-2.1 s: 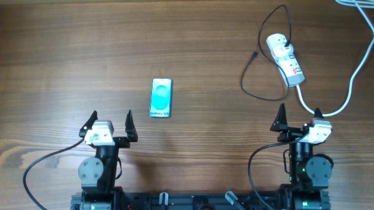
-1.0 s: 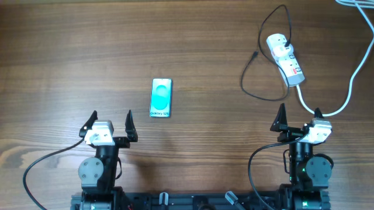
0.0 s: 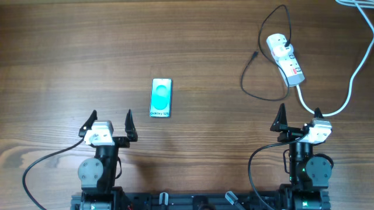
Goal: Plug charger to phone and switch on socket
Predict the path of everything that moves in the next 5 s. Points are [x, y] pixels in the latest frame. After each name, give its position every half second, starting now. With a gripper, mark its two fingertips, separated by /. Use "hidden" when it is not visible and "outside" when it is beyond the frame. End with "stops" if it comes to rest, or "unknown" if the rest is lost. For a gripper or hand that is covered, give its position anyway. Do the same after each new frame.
robot's left gripper: [97, 110]/[129, 110] [103, 109]/[134, 112] [96, 77]/[131, 81] [128, 74]/[158, 75] [134, 80]/[162, 80] [146, 92]/[173, 94] [149, 99]/[174, 101] [149, 100]/[173, 99] [152, 99]/[169, 99] [154, 99]/[168, 98] [154, 96]/[169, 95]

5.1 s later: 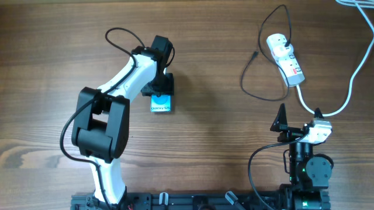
Galaxy phone with cyan screen: [161, 92] [172, 85] [192, 88] [204, 87] [198, 85] [190, 78] [188, 75] [190, 76] [198, 80] [201, 80] [204, 80]
robot's left gripper: [154, 94]/[169, 94] [160, 87]/[176, 85] [190, 93]/[203, 84] [200, 93]/[211, 81] [198, 91]/[209, 80] [184, 82]/[197, 73] [184, 79]/[197, 69] [188, 80]/[199, 69] [198, 85]/[210, 73] [199, 84]/[211, 73] [203, 86]/[215, 75]
robot's right gripper: [283, 104]/[315, 108] [283, 104]/[315, 108] [283, 104]/[315, 108] [283, 104]/[315, 108] [283, 104]/[315, 108] [271, 105]/[270, 113] [252, 111]/[262, 117] [207, 94]/[222, 93] [199, 81]/[213, 82] [203, 79]/[212, 82] [204, 81]/[208, 82]

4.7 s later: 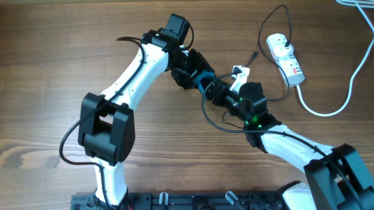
Galaxy phone with cyan screen: [202, 79] [205, 80] [205, 79] [205, 78] [196, 85] [188, 86] [185, 86] [186, 86] [186, 85] [187, 80] [170, 73]
robot's left gripper: [201, 85]/[212, 73] [203, 86]/[215, 74] [204, 85]/[216, 73] [203, 85]/[217, 72] [166, 68]/[181, 50] [120, 75]/[138, 53] [148, 85]/[165, 64] [183, 97]/[195, 82] [187, 88]/[189, 83] [189, 81]/[189, 80] [168, 72]/[168, 71]
robot's right gripper: [202, 80]/[210, 83] [205, 81]/[208, 82] [208, 80]/[208, 80] [208, 80]/[208, 80] [198, 88]/[198, 88] [190, 88]/[189, 89] [192, 86]/[191, 87] [192, 86]/[191, 87] [191, 87]/[191, 88] [193, 83]/[192, 84] [193, 90]/[192, 100]

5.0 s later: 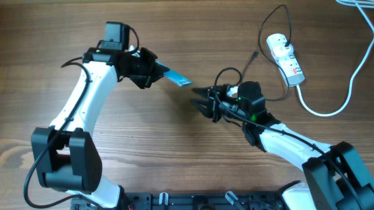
Galaxy phone with cyan screen: [170, 73] [174, 81] [177, 85] [181, 88] [183, 90] stops
black charger cable: [267, 57] [267, 57] [267, 57] [267, 57] [267, 57] [267, 57] [267, 57] [267, 57] [267, 57] [266, 57] [264, 64]
robot's left gripper: [168, 72]/[168, 71] [176, 79]/[176, 79] [175, 83]/[175, 83] [183, 86]/[183, 86] stops
robot's right gripper: [193, 90]/[192, 100] [198, 90]/[213, 101] [224, 85]/[242, 95] [236, 92]/[258, 104] [237, 92]/[258, 104] [237, 92]/[259, 104] [238, 92]/[260, 104] [239, 73]/[265, 84] [243, 58]/[261, 68] [248, 56]/[257, 60] [240, 76]/[240, 76]

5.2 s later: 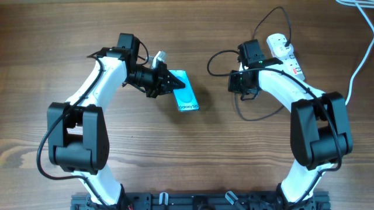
Galaxy phone with cyan screen: [183, 90] [183, 90] [183, 90] [183, 90] [183, 86] [180, 70] [175, 58] [172, 58] [165, 65] [162, 62] [154, 59]
black charger cable: [262, 68] [262, 69] [261, 69] [259, 70] [254, 72] [241, 78] [237, 75] [234, 75] [231, 76] stops
robot's left gripper: [184, 87]/[184, 87] [184, 87]/[184, 87] [184, 87]/[184, 87] [184, 87]/[184, 87] [184, 85]/[184, 85] [180, 66]/[180, 66] [176, 52]/[177, 52] [161, 51]/[161, 51] [166, 60]/[166, 60] [166, 58]/[166, 58] [154, 55]/[154, 55]
robot's right gripper: [235, 88]/[236, 88] [232, 87]/[242, 88] [228, 88]/[237, 89] [232, 86]/[233, 86] [215, 98]/[216, 98] [197, 104]/[197, 104] [189, 95]/[189, 95] [192, 106]/[192, 106] [181, 101]/[181, 101] [176, 96]/[176, 96] [176, 97]/[176, 97]

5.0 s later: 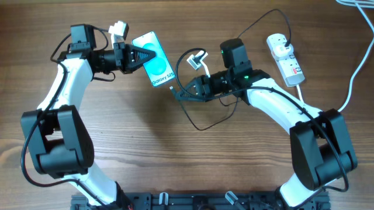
Galaxy phone with cyan screen: [154, 59] [154, 59] [154, 59] [154, 59] [153, 58] [154, 58] [155, 59] [155, 60] [160, 66] [157, 70] [140, 65]
black charger cable: [230, 75] [228, 73] [227, 75] [227, 73] [227, 73] [227, 73] [227, 74] [226, 75] [228, 78] [227, 78] [221, 75]
robot's left gripper: [154, 55]/[154, 55] [154, 55]/[154, 55] [154, 55]/[154, 55] [154, 55]/[154, 55] [154, 54]/[154, 54] [155, 55]/[155, 54] [155, 54]/[155, 54] [157, 57]/[157, 57] [159, 61]/[158, 61] [162, 66]/[162, 66] [141, 61]/[141, 61]
robot's right gripper: [176, 97]/[176, 97] [175, 93]/[175, 93] [171, 96]/[171, 96] [171, 93]/[171, 93] [171, 92]/[171, 92] [170, 92]/[170, 92] [169, 90]/[169, 90] [170, 93]/[170, 93] [171, 96]/[171, 96] [171, 87]/[171, 86] [164, 96]/[167, 96]

